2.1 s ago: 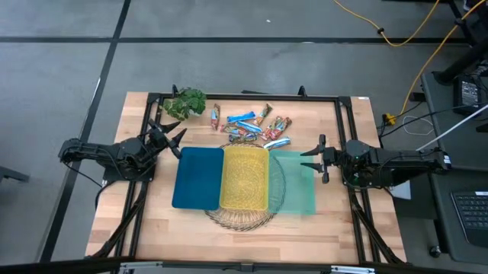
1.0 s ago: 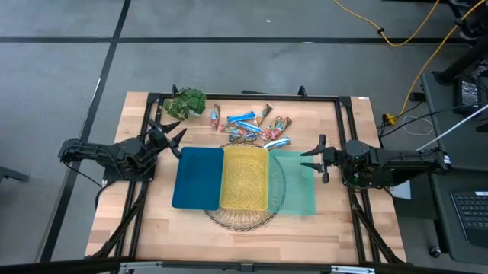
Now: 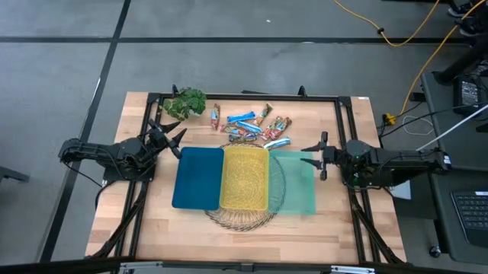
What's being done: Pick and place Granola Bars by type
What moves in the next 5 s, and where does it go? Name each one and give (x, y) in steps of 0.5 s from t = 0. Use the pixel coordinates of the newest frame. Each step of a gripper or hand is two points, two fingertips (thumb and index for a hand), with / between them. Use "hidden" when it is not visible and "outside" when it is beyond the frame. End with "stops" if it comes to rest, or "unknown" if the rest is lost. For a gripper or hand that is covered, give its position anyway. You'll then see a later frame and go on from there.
red granola bar: (281, 128) (281, 128) (281, 128) (281, 128) (281, 128) (281, 128) (281, 128) (281, 128) (281, 127) (282, 123) (286, 119)
robot's right gripper: (300, 159)/(301, 151) (304, 150)/(304, 143) (311, 133)/(312, 126) (300, 116)/(304, 109) (287, 123)/(293, 112) (287, 134)/(288, 121) (285, 133)/(285, 123) (284, 132)/(284, 124) (284, 128)/(284, 126) (286, 121)/(287, 119) (287, 117)/(288, 115)

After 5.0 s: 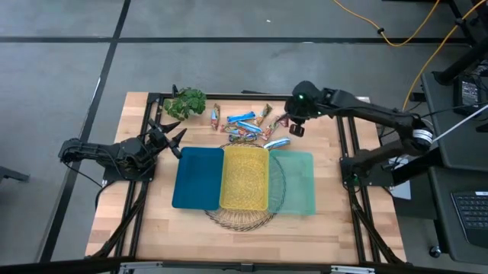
red granola bar: (286, 119) (289, 134) (294, 148) (297, 162) (298, 173) (296, 180) (293, 182) (289, 179) (285, 177) stops
robot's right gripper: (287, 117)/(288, 115) (287, 132)/(287, 129) (294, 152)/(295, 149) (299, 164)/(299, 161) (299, 172)/(299, 169) (296, 177)/(297, 175) (295, 179)/(295, 177) (293, 178)/(294, 172) (286, 172)/(286, 164) (279, 154)/(279, 143) (282, 132)/(283, 115)

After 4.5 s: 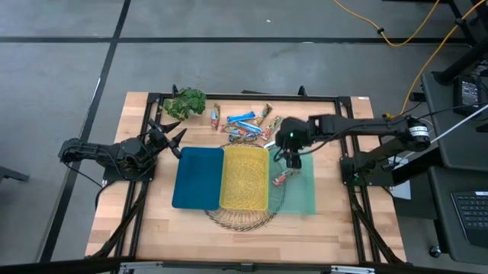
red granola bar: (271, 128) (271, 128) (271, 128) (271, 128) (271, 128) (271, 128) (271, 128) (271, 127) (275, 129) (275, 127) (278, 115)
hand on the right: outside outside outside (310, 272)/(316, 261) (297, 267)/(301, 256) (291, 265)/(293, 254) (288, 264)/(291, 253) (288, 264)/(292, 256) (291, 269)/(296, 261) outside outside
robot's right gripper: (279, 154)/(279, 143) (282, 132)/(283, 115) (286, 114)/(289, 98) (283, 117)/(281, 102) (276, 124)/(272, 110) (275, 130)/(272, 117) (274, 133)/(271, 121) (274, 132)/(271, 123) (276, 131)/(275, 127) (281, 129)/(281, 126) (280, 120)/(281, 116)

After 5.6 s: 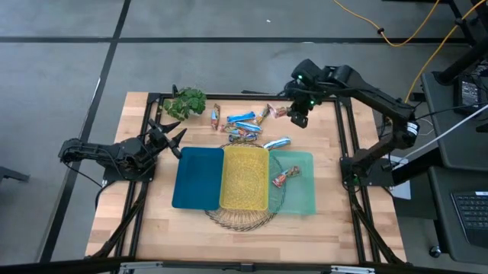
red granola bar: (284, 111) (284, 133) (284, 154) (286, 170) (288, 183) (290, 192) (290, 188) (290, 186) (290, 188) stops
robot's right gripper: (288, 117)/(289, 113) (287, 133)/(288, 129) (288, 161)/(288, 156) (293, 178)/(293, 172) (294, 195)/(293, 190) (293, 196)/(293, 191) (292, 189)/(292, 185) (291, 189)/(292, 185) (291, 191)/(293, 185) (286, 194)/(287, 186) (278, 175)/(280, 167)

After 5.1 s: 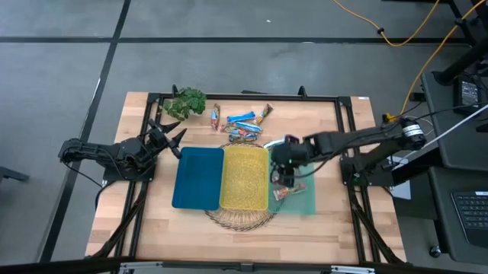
hand on the right: outside outside outside outside (310, 257)/(317, 247) (293, 248)/(297, 237) (286, 248)/(289, 238) (283, 249)/(286, 240) (282, 249)/(285, 241) (284, 250)/(289, 243) (286, 250)/(292, 243)
robot's right gripper: (274, 168)/(276, 160) (266, 133)/(270, 125) (274, 114)/(276, 105) (283, 97)/(285, 89) (280, 101)/(280, 91) (271, 107)/(270, 95) (266, 114)/(265, 103) (266, 121)/(264, 111) (265, 120)/(264, 111) (266, 116)/(265, 113) (268, 108)/(268, 105)

